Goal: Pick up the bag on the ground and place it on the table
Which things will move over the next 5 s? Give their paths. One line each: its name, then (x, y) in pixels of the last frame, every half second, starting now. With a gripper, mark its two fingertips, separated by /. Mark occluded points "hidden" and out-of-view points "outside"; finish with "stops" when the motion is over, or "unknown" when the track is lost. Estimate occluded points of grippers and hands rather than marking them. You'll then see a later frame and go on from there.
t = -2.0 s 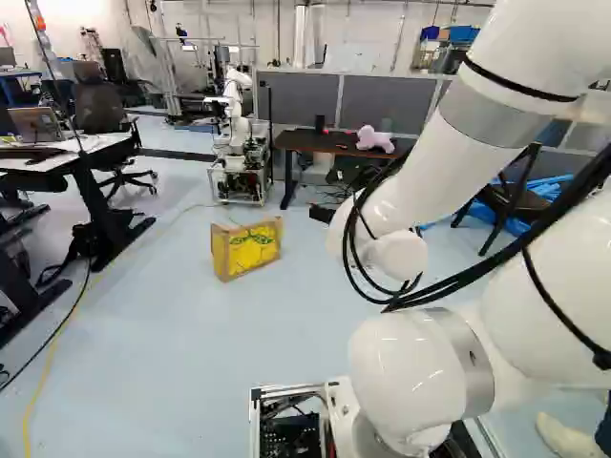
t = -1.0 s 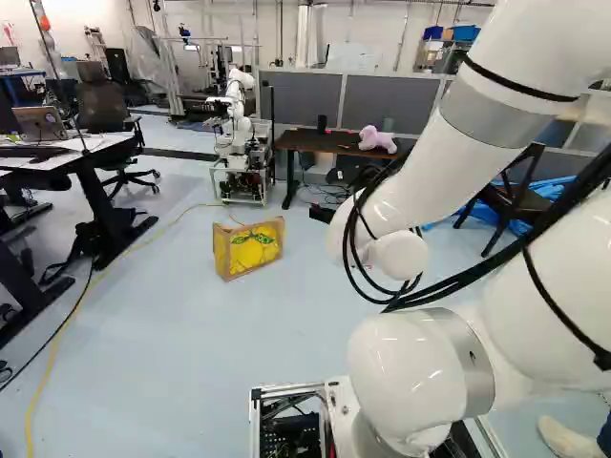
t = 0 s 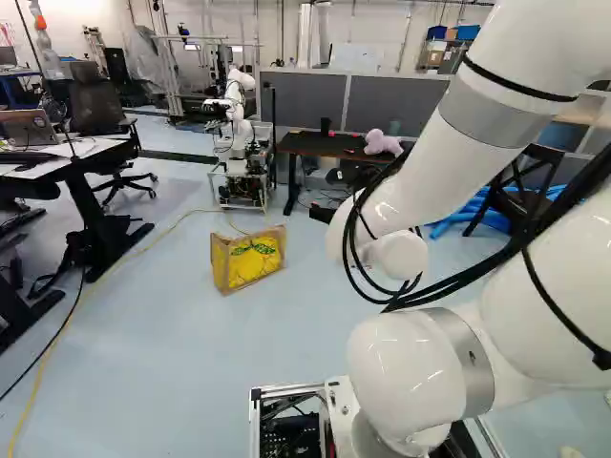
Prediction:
burlap bag with yellow lemon print: (248, 260) (248, 272) (257, 284) (273, 298) (288, 314) (291, 325) stops
black two-finger gripper: (351, 239)/(376, 250) (351, 239)/(376, 250) (351, 239)/(376, 250) (351, 239)/(376, 250) (351, 239)/(376, 250) (348, 235)/(374, 247) (337, 227)/(363, 240) (324, 219)/(351, 233) (311, 216)/(337, 231) (299, 217)/(325, 232) (289, 222)/(315, 236)

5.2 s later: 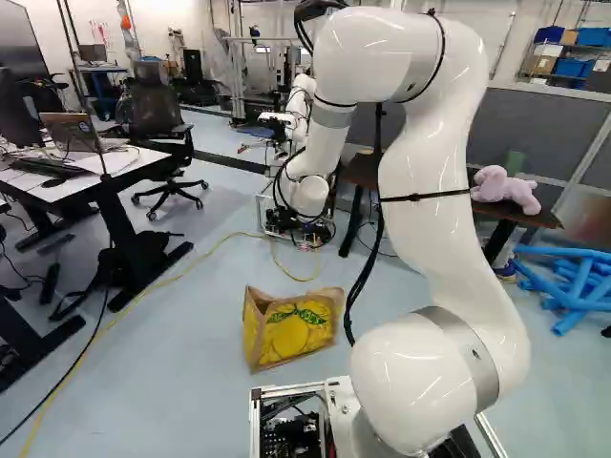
black two-finger gripper: (284, 223)/(311, 238) (277, 230)/(304, 245) (272, 238)/(298, 255) (267, 247)/(293, 265) (266, 256)/(291, 275) (270, 264)/(294, 284) (273, 270)/(297, 291) (275, 276)/(297, 297) (277, 282)/(296, 304) (281, 289)/(299, 313) (286, 296)/(301, 317)

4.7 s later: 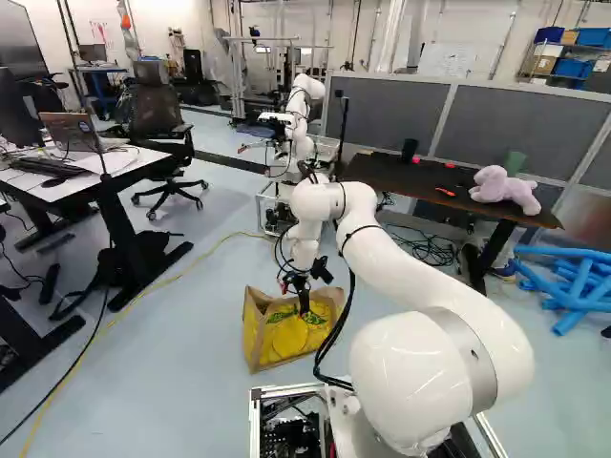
black two-finger gripper: (284, 293)/(302, 317) (287, 299)/(300, 318) (290, 305)/(296, 312) (291, 308)/(294, 311) (291, 306)/(294, 308) (291, 301)/(294, 304) (293, 300)/(296, 302) (296, 301)/(299, 304) (300, 303)/(303, 306) (305, 306)/(308, 308) (311, 304)/(314, 307)

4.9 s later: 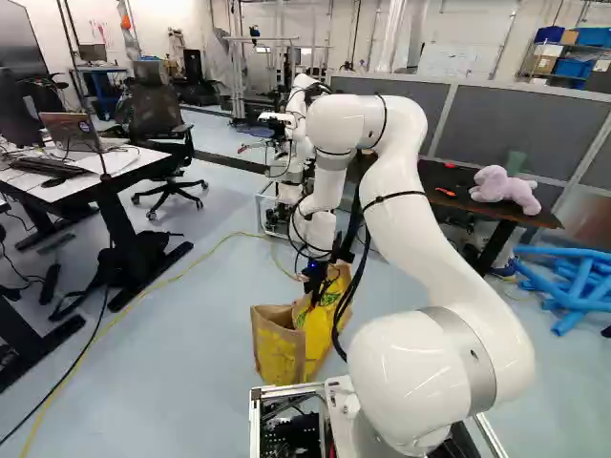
burlap bag with yellow lemon print: (301, 326) (307, 321) (310, 307) (306, 303) (305, 299) (305, 294) (306, 289) (306, 282) (308, 277) (309, 271) (312, 265)
black two-finger gripper: (310, 306)/(313, 309) (316, 297)/(319, 300) (318, 282)/(321, 285) (316, 275)/(319, 278) (316, 270)/(320, 273) (317, 265)/(320, 267) (318, 259)/(321, 262) (319, 253)/(323, 256) (321, 244)/(325, 247) (324, 235)/(328, 237) (328, 228)/(332, 230)

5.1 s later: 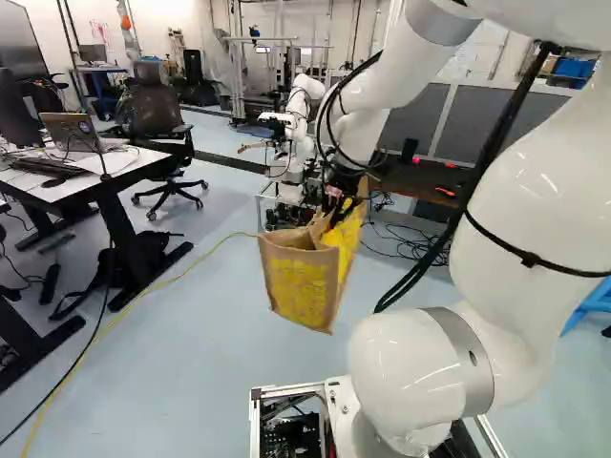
burlap bag with yellow lemon print: (312, 264) (316, 256) (322, 248) (333, 241) (350, 236) (374, 230) (406, 222) (435, 209) (453, 195) (447, 180) (441, 173)
black two-finger gripper: (329, 227)/(333, 229) (333, 218)/(337, 219) (339, 209)/(343, 211) (348, 199)/(353, 201) (362, 191)/(367, 192) (380, 181)/(386, 182) (405, 166)/(411, 167) (430, 144)/(436, 144) (444, 122)/(451, 121) (443, 103)/(451, 103) (444, 96)/(452, 96)

